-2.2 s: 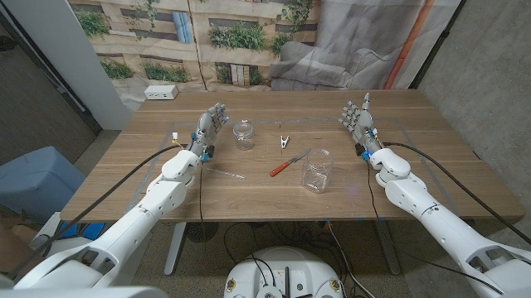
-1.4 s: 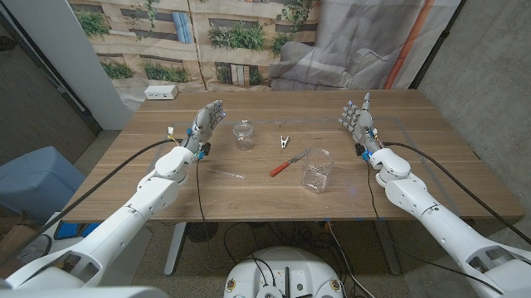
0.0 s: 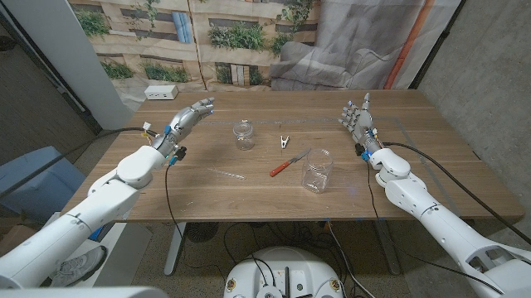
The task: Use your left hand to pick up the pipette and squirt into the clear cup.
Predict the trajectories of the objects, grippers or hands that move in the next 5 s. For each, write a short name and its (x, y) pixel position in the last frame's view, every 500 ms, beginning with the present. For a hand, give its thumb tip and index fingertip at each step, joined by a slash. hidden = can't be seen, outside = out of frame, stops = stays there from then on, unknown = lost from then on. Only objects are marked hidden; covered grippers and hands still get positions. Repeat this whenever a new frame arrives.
left robot hand: (212, 111)/(213, 99) (216, 113)/(217, 100) (220, 123)/(222, 104) (224, 136)/(226, 112) (225, 149)/(231, 123) (224, 161)/(235, 135) (225, 166)/(238, 143) (227, 170)/(241, 148) (228, 173)/(242, 151) (229, 175)/(244, 155) (229, 177)/(245, 158)

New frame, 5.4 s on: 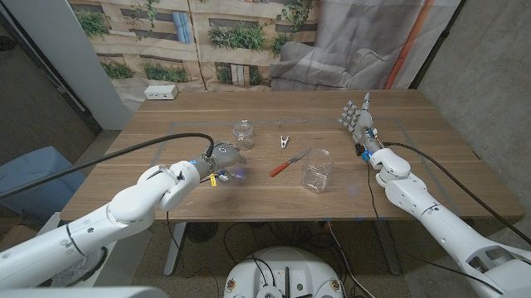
left robot hand: (229, 178)/(246, 161) (231, 181)/(246, 166) (232, 183)/(245, 170) (232, 184)/(245, 172) (233, 184)/(245, 173) stops

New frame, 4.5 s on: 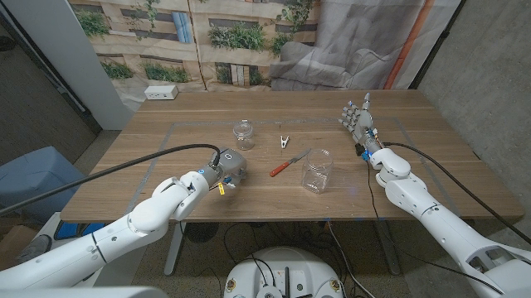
clear plastic pipette: hidden hidden hidden hidden (228, 173) (228, 168) (231, 162) (236, 155) (242, 149) (247, 143) (249, 137)
left robot hand: (238, 183)/(244, 177) (239, 182)/(244, 177) (239, 182)/(245, 177) (239, 180)/(245, 175) (241, 172)/(244, 169) (241, 165)/(244, 162) (243, 158)/(246, 154) (247, 150)/(250, 147) (250, 143)/(254, 140) (253, 136)/(258, 132) (255, 128)/(259, 124)

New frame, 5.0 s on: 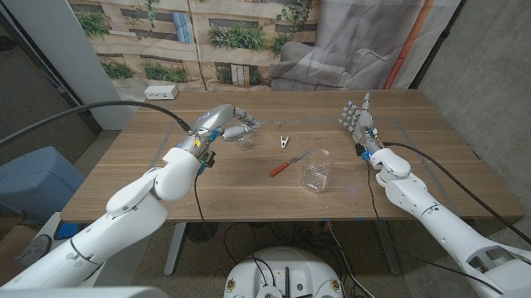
clear plastic pipette: (249, 137) (250, 137) (253, 139) (258, 140) (268, 138) (279, 135) (288, 129) (296, 123) (305, 121) (315, 122) (326, 124)
left robot hand: (255, 128)/(259, 124) (256, 127)/(258, 123) (257, 126)/(259, 121) (259, 125)/(261, 120) (268, 123)/(269, 118) (279, 120)/(280, 115) (287, 115)/(288, 110) (295, 109)/(297, 104) (304, 106)/(307, 100) (316, 106)/(319, 100) (328, 109)/(332, 103)

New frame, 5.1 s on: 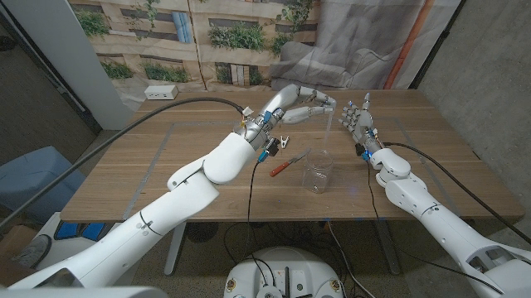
clear plastic pipette: (329, 125) (331, 129) (330, 135) (329, 141) (327, 147) (325, 152) (323, 158) (320, 162) (318, 164) stops
left robot hand: (331, 109)/(335, 103) (336, 114)/(340, 107) (337, 120)/(342, 114) (336, 127)/(341, 121) (334, 133)/(338, 127) (333, 139)/(336, 133) (332, 145)/(335, 140) (330, 149)/(332, 144) (326, 150)/(329, 145) stops

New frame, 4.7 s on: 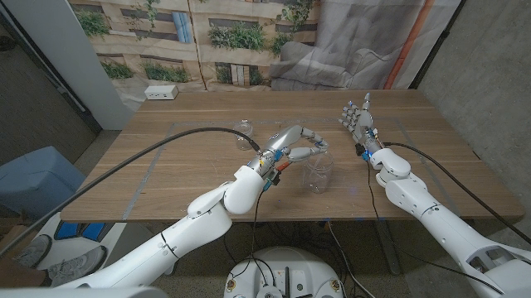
robot's left hand: (326, 147) (324, 146) (321, 145) (321, 145) (322, 145) (323, 146) (322, 145) (324, 144) (324, 143) (324, 140) (325, 136)

